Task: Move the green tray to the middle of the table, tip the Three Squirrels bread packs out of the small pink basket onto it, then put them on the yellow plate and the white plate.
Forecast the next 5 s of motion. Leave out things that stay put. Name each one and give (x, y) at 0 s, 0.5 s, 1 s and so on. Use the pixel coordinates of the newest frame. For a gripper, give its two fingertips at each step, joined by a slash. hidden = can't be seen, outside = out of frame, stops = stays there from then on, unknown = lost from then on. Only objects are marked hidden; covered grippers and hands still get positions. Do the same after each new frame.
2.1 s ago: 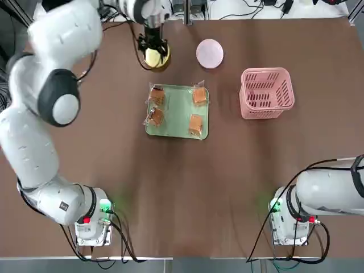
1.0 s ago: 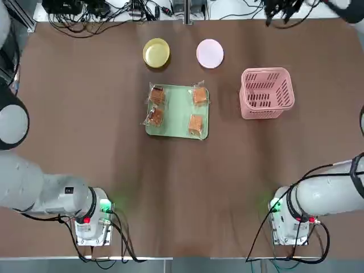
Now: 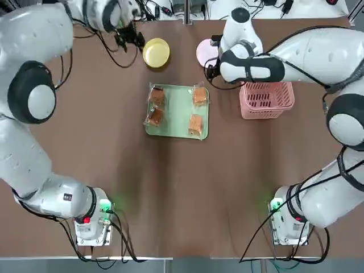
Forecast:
wrapped bread pack with dark label: (157, 96) (157, 96) (158, 97) (156, 98) (156, 97) (158, 94) (158, 91) (155, 82) (152, 64) (150, 51) (153, 50)
wrapped orange bread pack: (200, 96) (200, 96) (200, 96) (200, 97) (199, 98) (200, 98) (201, 90) (208, 62) (212, 50) stops
left gripper: (125, 51)/(142, 51) (141, 78)/(156, 82) (147, 88)/(162, 93) (150, 95)/(163, 100) (150, 95)/(163, 100) (151, 93)/(163, 97) (152, 90)/(164, 95) (150, 80)/(161, 84) (147, 61)/(157, 64) (145, 49)/(155, 51) (147, 47)/(158, 50)
right gripper: (209, 81)/(224, 78) (201, 80)/(216, 78) (195, 88)/(209, 88) (193, 96)/(207, 96) (192, 97)/(206, 97) (193, 97)/(205, 97) (195, 89)/(207, 89) (203, 59)/(214, 60) (206, 47)/(218, 49) stops

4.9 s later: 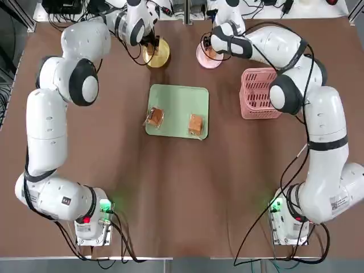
wrapped bread pack with dark label: (155, 117) (155, 117) (155, 117) (155, 117) (155, 117) (154, 118) (155, 119) (155, 112) (151, 96) (146, 70) (148, 54)
wrapped orange bread pack: (196, 125) (196, 125) (196, 125) (196, 125) (196, 125) (195, 126) (195, 127) (199, 113) (206, 80) (215, 48) (214, 42)
left gripper: (147, 47)/(158, 50) (147, 48)/(161, 50) (145, 53)/(161, 55) (148, 87)/(164, 89) (149, 112)/(164, 116) (149, 114)/(163, 118) (150, 116)/(163, 120) (151, 110)/(163, 114) (146, 93)/(158, 97) (141, 66)/(154, 70) (142, 50)/(155, 53)
right gripper: (205, 48)/(217, 49) (204, 45)/(219, 47) (204, 51)/(220, 53) (196, 84)/(211, 85) (189, 104)/(205, 104) (188, 117)/(203, 119) (188, 123)/(202, 124) (193, 109)/(205, 110) (201, 76)/(213, 77) (209, 44)/(221, 46) (209, 38)/(221, 40)

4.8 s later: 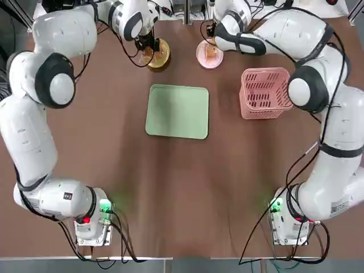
wrapped bread pack with dark label: (147, 55) (148, 53) (149, 51) (150, 50) (150, 51) (149, 51) (148, 44) (150, 37) (152, 37) (152, 40) (153, 43)
wrapped orange bread pack: (215, 41) (214, 43) (212, 46) (211, 48) (211, 48) (210, 47) (211, 45) (211, 43) stops
left gripper: (142, 51)/(155, 53) (143, 49)/(156, 52) (144, 47)/(157, 50) (145, 46)/(158, 49) (145, 47)/(158, 50) (143, 47)/(155, 50) (143, 40)/(154, 43) (144, 33)/(156, 36) (146, 33)/(158, 36) (147, 36)/(159, 39) (148, 40)/(160, 42)
right gripper: (209, 37)/(221, 39) (208, 39)/(220, 41) (206, 42)/(218, 44) (205, 44)/(217, 46) (205, 44)/(217, 46) (204, 43)/(216, 46) (203, 42)/(218, 44) (212, 29)/(228, 30) (233, 16)/(250, 15) (265, 13)/(283, 12) (298, 11)/(316, 8)

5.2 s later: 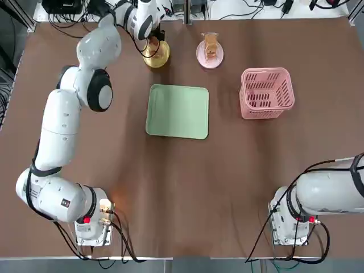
left gripper: (148, 41)/(160, 44) (146, 43)/(159, 46) (147, 44)/(160, 47) (147, 44)/(160, 47) (146, 41)/(160, 44) (144, 39)/(159, 42) (143, 39)/(159, 42) (143, 39)/(159, 42) (140, 30)/(155, 33) (135, 20)/(151, 22) outside

